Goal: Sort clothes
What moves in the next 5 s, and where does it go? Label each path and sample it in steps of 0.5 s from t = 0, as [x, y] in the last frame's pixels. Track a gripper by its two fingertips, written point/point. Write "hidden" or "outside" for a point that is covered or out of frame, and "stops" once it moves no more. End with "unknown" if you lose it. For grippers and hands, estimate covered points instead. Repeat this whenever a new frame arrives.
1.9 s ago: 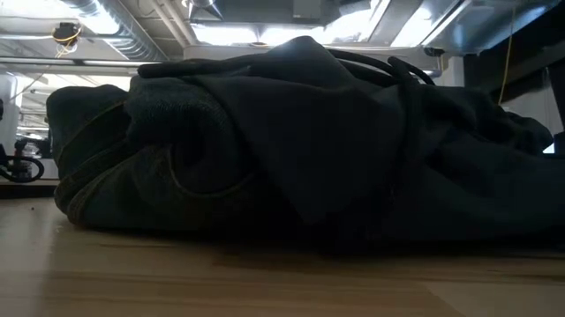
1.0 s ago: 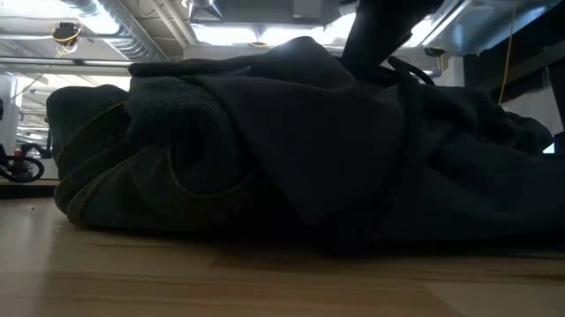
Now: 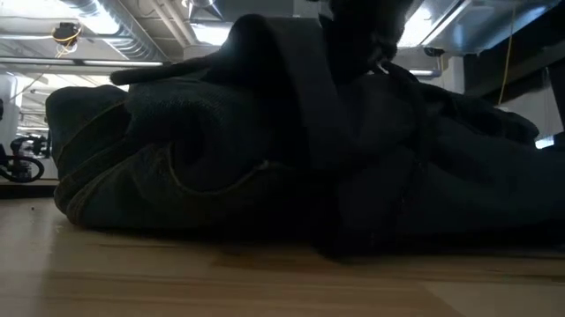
dark grey hoodie: [390, 141] [384, 114] [356, 70] [342, 42] [347, 37] [351, 33] [334, 44] [302, 66] hidden hidden hidden
right gripper: [340, 79]/[349, 81] [313, 13]/[322, 15] outside outside outside outside outside outside [282, 51]/[293, 53] [286, 84]/[297, 86] [272, 75]/[301, 79]

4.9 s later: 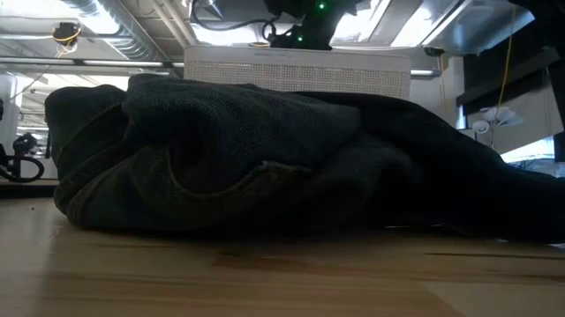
left gripper: outside outside outside outside [123, 46]/[155, 33] [91, 80]/[115, 74] [69, 108]/[88, 100] [86, 114]/[108, 104] [103, 121]/[129, 108] [117, 130]/[140, 120] [126, 126]/[138, 122]
right gripper: [274, 86]/[305, 90] [265, 30]/[288, 38] outside outside outside [326, 74]/[344, 89] [295, 78]/[312, 95] [262, 88]/[285, 105] [229, 97]/[258, 115] [203, 121]/[231, 135] [199, 128]/[211, 135]

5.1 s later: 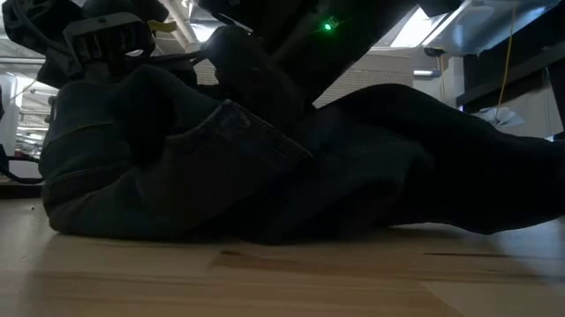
dark blue jeans: [277, 160] [288, 154] [304, 132] [318, 114] [330, 100] [342, 87] [347, 87] [344, 108] [341, 128] stops
left gripper: [128, 125]/[137, 122] [137, 106]/[146, 102] [140, 75]/[148, 71] [138, 52]/[149, 46] [130, 38]/[148, 28] [121, 23]/[147, 11] [117, 15]/[146, 0] stops
right gripper: [199, 128]/[207, 133] [216, 110]/[225, 115] [236, 66]/[244, 71] [247, 40]/[256, 44] outside outside outside outside [263, 53]/[291, 57] outside outside

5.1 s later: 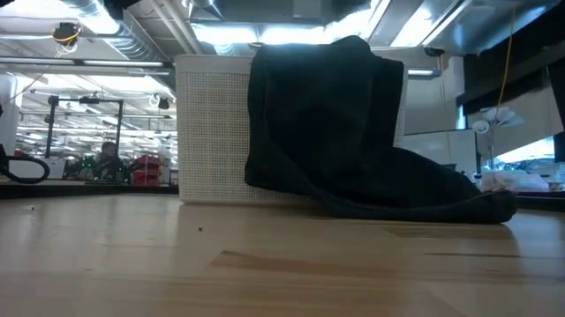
dark blue jeans: [340, 132] [338, 133] [337, 133] [335, 134] [327, 123] [313, 75] [284, 62] [285, 72] [286, 82] [286, 83] [284, 70]
white perforated laundry basket: [290, 130] [290, 130] [290, 130] [290, 130] [283, 130] [279, 130] stops
right gripper: outside outside outside [340, 132]/[351, 144] [322, 75]/[331, 81] outside outside outside outside [284, 53]/[299, 61] [275, 0]/[284, 4]

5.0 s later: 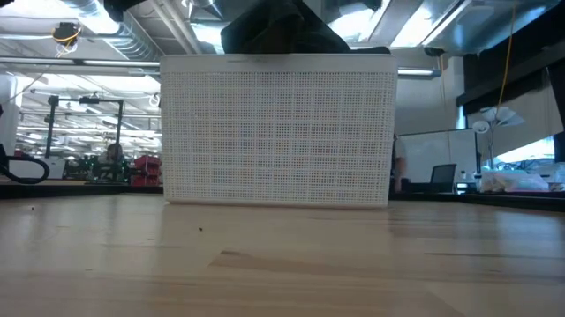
dark blue jeans: [284, 70] [277, 79] [263, 101] [260, 98] [256, 95] stops
white perforated laundry basket: [277, 129] [277, 129] [263, 133] stops
left gripper: [117, 22]/[152, 0] [117, 22]/[152, 0] [117, 22]/[152, 0] [117, 19]/[150, 0] [117, 17]/[148, 0] [112, 35]/[144, 12] [108, 54]/[140, 24] [100, 72]/[134, 37] [93, 85]/[128, 47] [92, 89]/[128, 51] [99, 88]/[128, 49]
right gripper: [275, 0]/[284, 4] [258, 46]/[267, 50] [252, 92]/[269, 97] outside outside outside outside [397, 69]/[438, 100] [405, 79]/[442, 112] [428, 77]/[464, 118] [442, 70]/[465, 115]

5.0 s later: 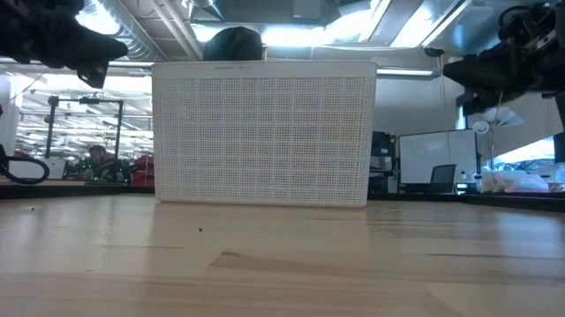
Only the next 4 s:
left gripper: [99, 88]/[128, 49] [108, 105]/[139, 64] [114, 106]/[147, 70] stops
right gripper: [442, 70]/[465, 115] [443, 80]/[477, 118] stops

